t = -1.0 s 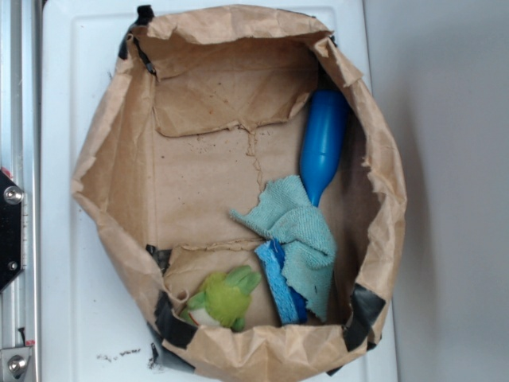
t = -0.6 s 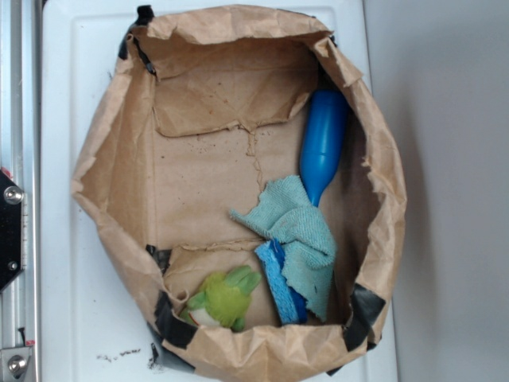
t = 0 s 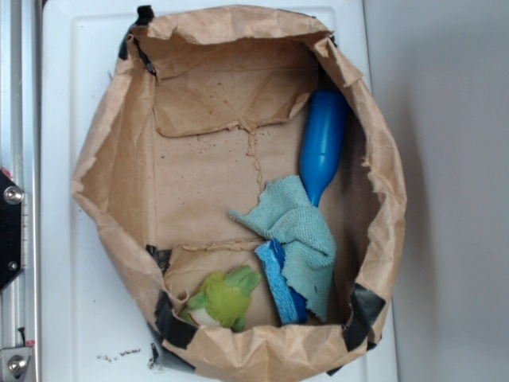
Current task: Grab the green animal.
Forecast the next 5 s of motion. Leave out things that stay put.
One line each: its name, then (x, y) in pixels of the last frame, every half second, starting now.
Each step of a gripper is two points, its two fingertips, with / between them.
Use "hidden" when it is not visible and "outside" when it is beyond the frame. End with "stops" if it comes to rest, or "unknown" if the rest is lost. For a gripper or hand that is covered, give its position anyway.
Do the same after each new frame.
black robot gripper: outside (233, 184)/(220, 303) (243, 171)/(227, 284) (252, 157)/(235, 265) (262, 143)/(242, 247) (260, 145)/(241, 242) (258, 146)/(241, 237) (240, 194)/(224, 277) (241, 236)/(220, 311) (235, 246)/(212, 318) (236, 249)/(220, 320)

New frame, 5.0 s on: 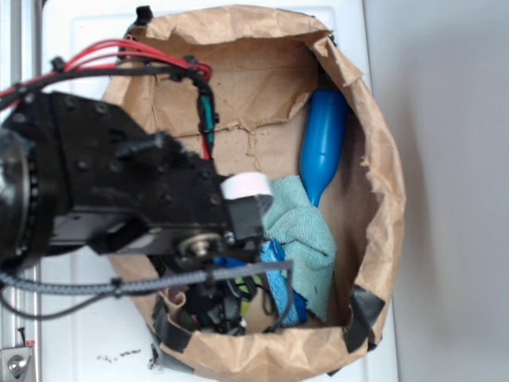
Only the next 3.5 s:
green plush animal: (221, 300) (221, 300) (222, 300) (222, 301) hidden hidden (233, 229) (224, 164)
blue sponge: (282, 283) (282, 283) (282, 283) (280, 283) (280, 283) (281, 283) (293, 279) (284, 279)
teal cloth: (296, 239) (296, 239) (295, 239) (294, 239) (294, 239) (295, 239) (309, 238) (305, 241)
black robot gripper: (236, 249)/(220, 320) (237, 253)/(220, 322) (235, 258)/(220, 321) (231, 267)/(220, 315) (233, 273)/(224, 313) (236, 279)/(229, 311) (249, 203)/(245, 234) (235, 135)/(242, 165)

